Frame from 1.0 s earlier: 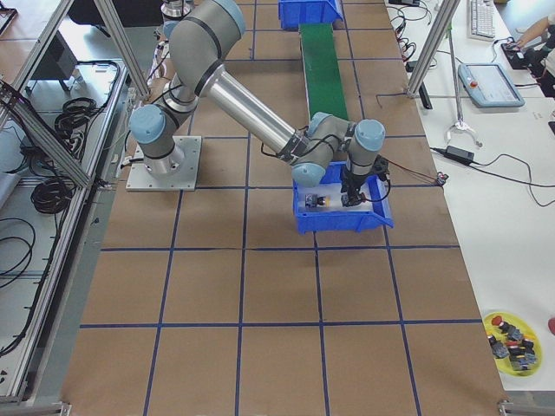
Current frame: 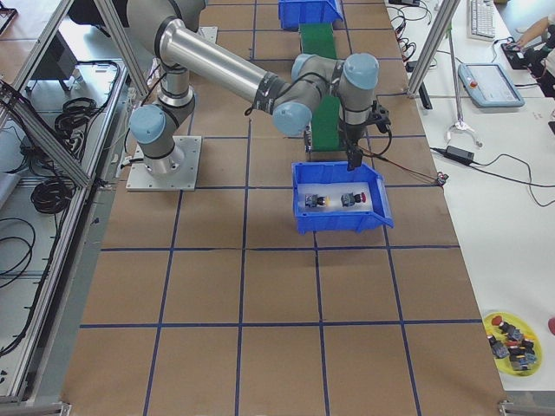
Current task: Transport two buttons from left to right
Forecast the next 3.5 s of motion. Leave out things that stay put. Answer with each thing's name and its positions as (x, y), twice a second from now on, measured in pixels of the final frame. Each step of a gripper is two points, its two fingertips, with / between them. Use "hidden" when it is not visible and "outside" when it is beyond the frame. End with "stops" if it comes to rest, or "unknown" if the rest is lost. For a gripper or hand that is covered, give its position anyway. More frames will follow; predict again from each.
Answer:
robot's right gripper: (343, 148)/(351, 170) (320, 86)/(320, 106) (296, 49)/(294, 65) stops

